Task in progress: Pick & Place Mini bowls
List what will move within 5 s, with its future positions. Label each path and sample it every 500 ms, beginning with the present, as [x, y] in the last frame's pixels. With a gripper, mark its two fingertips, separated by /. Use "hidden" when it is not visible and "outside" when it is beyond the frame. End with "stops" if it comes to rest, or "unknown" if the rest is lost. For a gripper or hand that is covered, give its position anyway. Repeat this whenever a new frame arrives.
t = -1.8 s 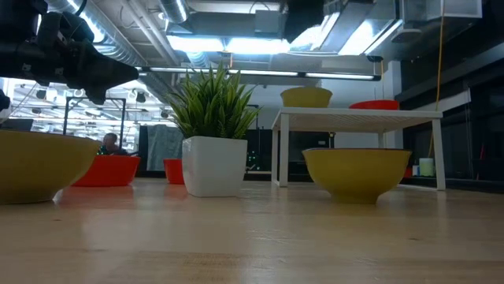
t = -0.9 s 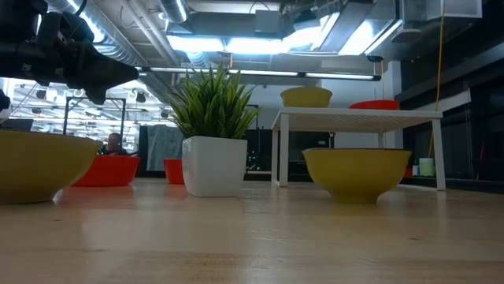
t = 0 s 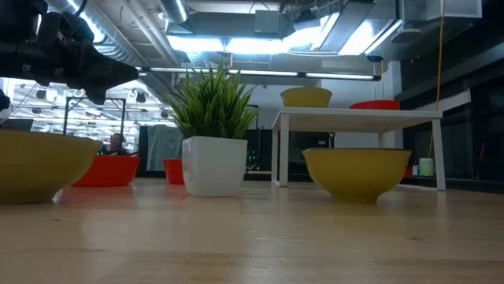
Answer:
small yellow bowl: [357, 174] [357, 174] [357, 174] [357, 174] [357, 174] [357, 174] [357, 174] [358, 174] [360, 173] [377, 163] [421, 142]
robot's right gripper: outside outside outside [414, 32]/[383, 61] [357, 71]/[346, 75] [362, 138]/[352, 130] [351, 168]/[343, 156] [355, 200]/[344, 183] [349, 198]/[340, 187] [387, 178]/[384, 177] [452, 157]/[447, 157]

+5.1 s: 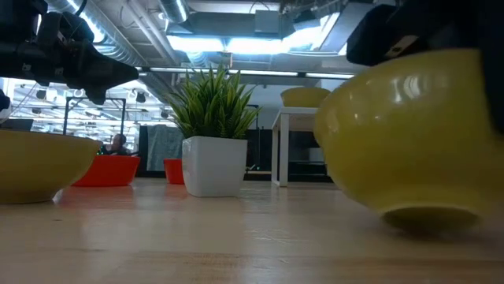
small yellow bowl: [429, 137] [484, 99] [327, 0] hidden hidden hidden hidden [257, 12] [263, 21] [284, 45] [300, 58]
robot's right gripper: [481, 154]/[476, 154] outside outside outside outside outside outside [248, 3]/[248, 3] [257, 17]/[257, 17] [283, 45]/[283, 45] [297, 55]/[297, 55]

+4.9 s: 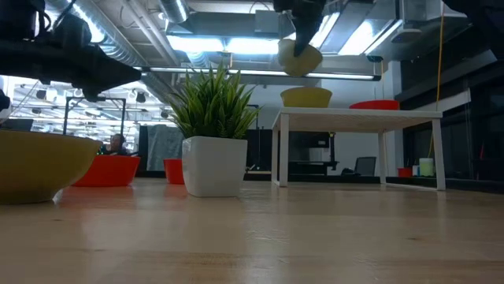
small yellow bowl: [299, 58] [301, 60] [302, 67] [302, 67] [304, 71] [307, 72] [309, 71] [308, 75] [307, 83] [307, 86] [307, 89]
robot's right gripper: [296, 54]/[296, 54] [299, 58]/[299, 58] [300, 64]/[300, 64] [301, 64]/[300, 64] [303, 69]/[303, 69] [304, 65]/[304, 65] [316, 66]/[316, 66] [306, 77]/[306, 77] [309, 83]/[309, 83] stops

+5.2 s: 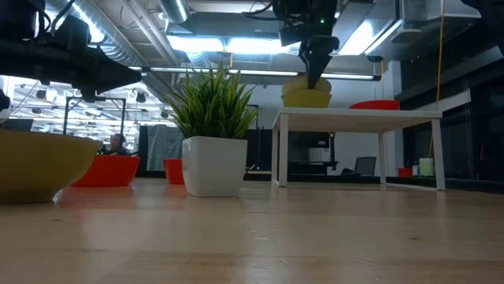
robot's left gripper: [140, 79]/[141, 77] [140, 79]/[141, 77] [140, 79]/[141, 77] [140, 79]/[141, 77] [140, 79]/[141, 77] [140, 79]/[141, 77] [140, 79]/[141, 77] [140, 79]/[141, 77] [140, 79]/[141, 77] [140, 79]/[141, 77] [139, 68]/[138, 65]
robot's right gripper: [309, 86]/[308, 86] [306, 72]/[305, 71] [307, 69]/[307, 69] [307, 71]/[307, 71] [305, 79]/[305, 79] [300, 74]/[300, 75] [286, 51]/[286, 51] [281, 33]/[281, 34] outside outside outside

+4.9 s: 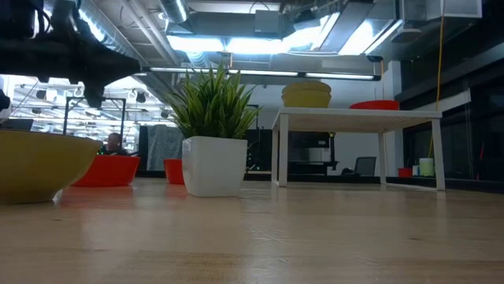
small red bowl: [103, 170] [103, 170] [103, 170] [103, 170] [103, 170] [103, 170] [125, 127] [137, 43] hidden hidden hidden
robot's left gripper: [140, 70]/[139, 66] [128, 79]/[127, 78] [114, 132]/[109, 127] [107, 157]/[100, 156] [97, 175]/[92, 176] [93, 176]/[91, 176] [118, 135]/[118, 135] [107, 0]/outside outside outside outside

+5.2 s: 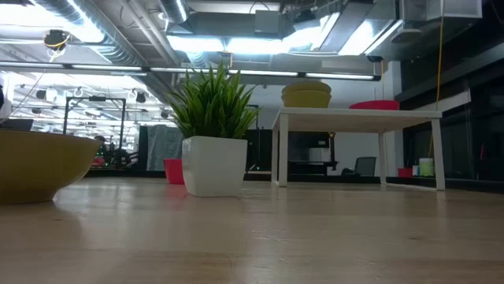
small red bowl: hidden hidden hidden hidden hidden hidden hidden [331, 0] [323, 0] [326, 0] [340, 9]
robot's right gripper: outside outside outside outside outside outside outside outside outside outside [327, 3]/[327, 3]

